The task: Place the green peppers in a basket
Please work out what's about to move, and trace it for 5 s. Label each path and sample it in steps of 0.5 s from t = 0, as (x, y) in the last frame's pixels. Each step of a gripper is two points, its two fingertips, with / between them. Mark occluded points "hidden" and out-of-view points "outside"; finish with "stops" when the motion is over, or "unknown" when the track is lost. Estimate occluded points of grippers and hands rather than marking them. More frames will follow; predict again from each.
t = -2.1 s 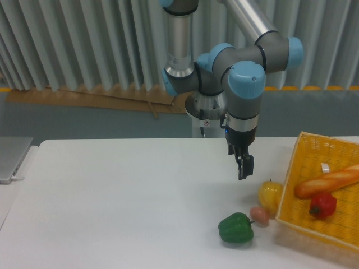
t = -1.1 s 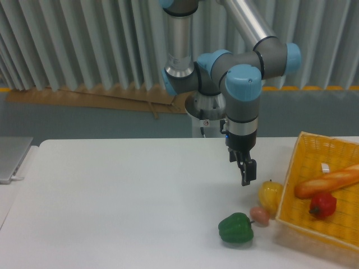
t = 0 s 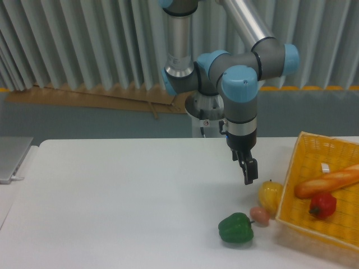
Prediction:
green bell pepper: (236, 229) (236, 229) (236, 229) (236, 229) (236, 229) (236, 229) (236, 229) (236, 229) (236, 228) (236, 227) (236, 212)
gripper: (248, 182)/(237, 160) (252, 189)/(240, 168) (247, 211)/(236, 188) (234, 226)/(226, 202) (242, 232)/(233, 207) (248, 236)/(238, 211) (250, 237)/(240, 212) (248, 239)/(238, 214) (241, 237)/(233, 220) (240, 234)/(235, 222) (242, 222)/(236, 211)

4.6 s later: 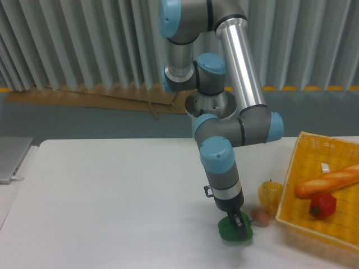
green bell pepper: (236, 227) (236, 208) (249, 192) (271, 178) (296, 165) (318, 164) (325, 171) (325, 172) (324, 172) (317, 160) (316, 163)
gripper: (240, 233)/(235, 222) (241, 218)/(236, 207) (245, 189)/(239, 179) (266, 178)/(261, 167) (300, 171)/(296, 160) (321, 167)/(318, 157) (329, 177)/(327, 166) (332, 181)/(328, 158) (317, 185)/(311, 163) (293, 179)/(285, 157) (275, 196)/(265, 173)

